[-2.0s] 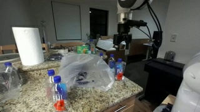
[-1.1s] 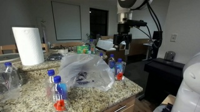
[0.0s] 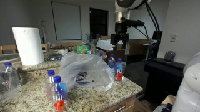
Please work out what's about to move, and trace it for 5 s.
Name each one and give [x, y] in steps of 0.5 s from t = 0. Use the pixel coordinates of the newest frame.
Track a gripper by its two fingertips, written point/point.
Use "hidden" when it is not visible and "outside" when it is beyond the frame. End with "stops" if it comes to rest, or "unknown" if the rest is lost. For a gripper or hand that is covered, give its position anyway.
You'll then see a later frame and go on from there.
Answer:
gripper: [124, 49]/[115, 51] [107, 49]/[98, 51] [85, 54]/[74, 55] [78, 68]/[66, 72] [70, 71]/[57, 78] [65, 68]/[52, 74] [59, 71]/[46, 78] [63, 75]/[51, 83] [67, 75]/[56, 82] [67, 74]/[55, 80] [63, 78]/[53, 82]

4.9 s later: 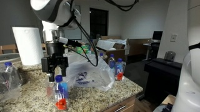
Fiji water bottle: [61, 93] [61, 93] [62, 94] [79, 85] [89, 79] [90, 72] [96, 69] [100, 71] [96, 72] [93, 74] [93, 77]
gripper: [64, 76]/[53, 81] [62, 79]/[56, 82] [64, 78]/[59, 80] [80, 69]/[76, 70] [91, 67]/[88, 69] [91, 63]/[88, 66] [97, 61]/[94, 65] [101, 68]/[99, 72] [97, 68]/[94, 71] [94, 70]/[91, 74] [98, 73]/[95, 78]

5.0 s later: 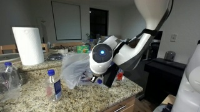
gripper: [98, 73]/[95, 78] [100, 72]/[95, 82] [105, 76]/[100, 86] [103, 74]/[96, 82] [98, 71]/[89, 76] [106, 54]/[98, 57] [116, 46]/[111, 49] [118, 49]/[113, 51] [116, 53]/[111, 54] [116, 54]/[111, 56] [113, 56]/[110, 57]

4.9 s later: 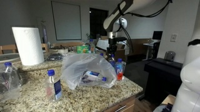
Fiji water bottle: [112, 63] [113, 56] [113, 50] [109, 52] [106, 54] [101, 66] [96, 76] [91, 71] [92, 73] [94, 77] [94, 77]
gripper: [114, 56]/[111, 58] [112, 55]/[110, 56] [114, 40]/[112, 41] [111, 22]/[109, 23] [105, 32]/[104, 32] [99, 54]/[98, 55] [93, 67]/[93, 70] [88, 60]/[88, 63] [91, 66]/[91, 70] [92, 69]/[92, 74] [95, 71]/[95, 76]

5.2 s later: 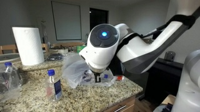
Fiji water bottle: [94, 77] [93, 76] [92, 73] [89, 70] [88, 73] [88, 75] [89, 76] stops
gripper: [96, 71]/[96, 76] [95, 71]/[95, 76] [94, 69]/[93, 73] [90, 65]/[89, 69] [90, 69]/[89, 73] [90, 70]/[89, 74] [94, 72]/[93, 78] [95, 68]/[92, 79] [98, 72]/[95, 83] [102, 77]/[98, 86] [95, 70]/[87, 76]

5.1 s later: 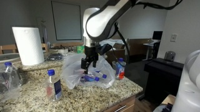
Fiji water bottle: [120, 69] [120, 69] [120, 69] [120, 69] [120, 69] [120, 69] [120, 69] [119, 67] [116, 63] [116, 62] [121, 69]
gripper: [94, 68]/[87, 74] [97, 47]/[89, 50] [114, 45]/[107, 48] [127, 52]/[120, 54] [130, 54]/[122, 56] [127, 56]/[118, 57] [124, 61]/[117, 62] [121, 62]/[118, 62] [121, 61]/[118, 61] [121, 51]/[121, 51] [120, 41]/[120, 41]

